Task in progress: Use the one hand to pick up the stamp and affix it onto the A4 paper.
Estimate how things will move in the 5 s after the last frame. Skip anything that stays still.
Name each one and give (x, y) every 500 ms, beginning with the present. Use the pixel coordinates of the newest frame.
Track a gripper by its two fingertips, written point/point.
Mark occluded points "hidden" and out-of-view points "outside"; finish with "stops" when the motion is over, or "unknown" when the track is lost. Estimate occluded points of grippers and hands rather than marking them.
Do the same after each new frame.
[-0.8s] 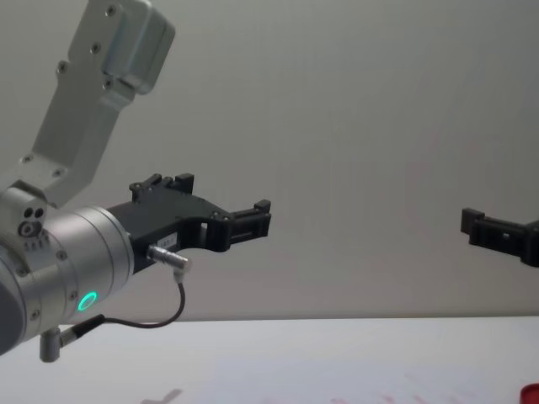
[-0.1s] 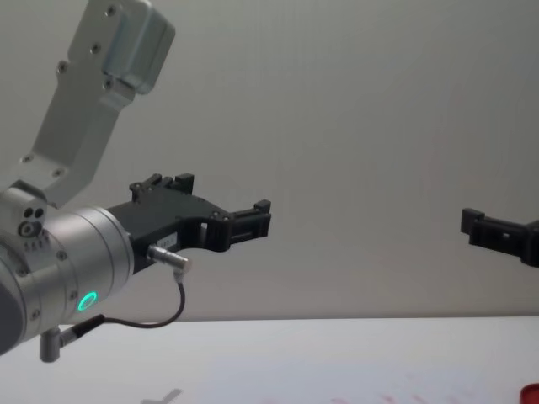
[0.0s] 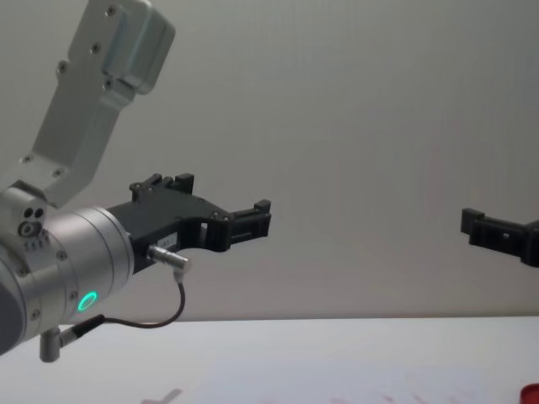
wooden stamp: hidden hidden hidden hidden hidden hidden hidden hidden hidden (531, 350) (492, 351)
right gripper: (468, 220)/(537, 204) (484, 254)/(537, 237) (503, 289)/(537, 272) (523, 321)/(537, 304) (531, 347)/(537, 330) (536, 367)/(537, 350) (537, 384)/(537, 367) outside outside (515, 352)/(532, 348) (474, 352)/(490, 348)

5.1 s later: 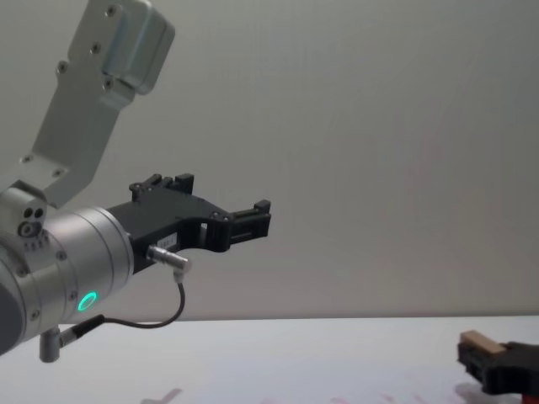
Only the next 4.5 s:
wooden stamp: (482, 352) (455, 375) (454, 380) (455, 375) (473, 347) (483, 331) hidden hidden hidden hidden
right gripper: (463, 353)/(480, 348) (437, 376)/(455, 371) (436, 381)/(454, 376) (436, 375)/(454, 370) (453, 347)/(471, 343) (474, 338)/(489, 332) (501, 357)/(510, 347) (528, 376)/(531, 361) (535, 376)/(537, 359) (530, 363)/(537, 346)

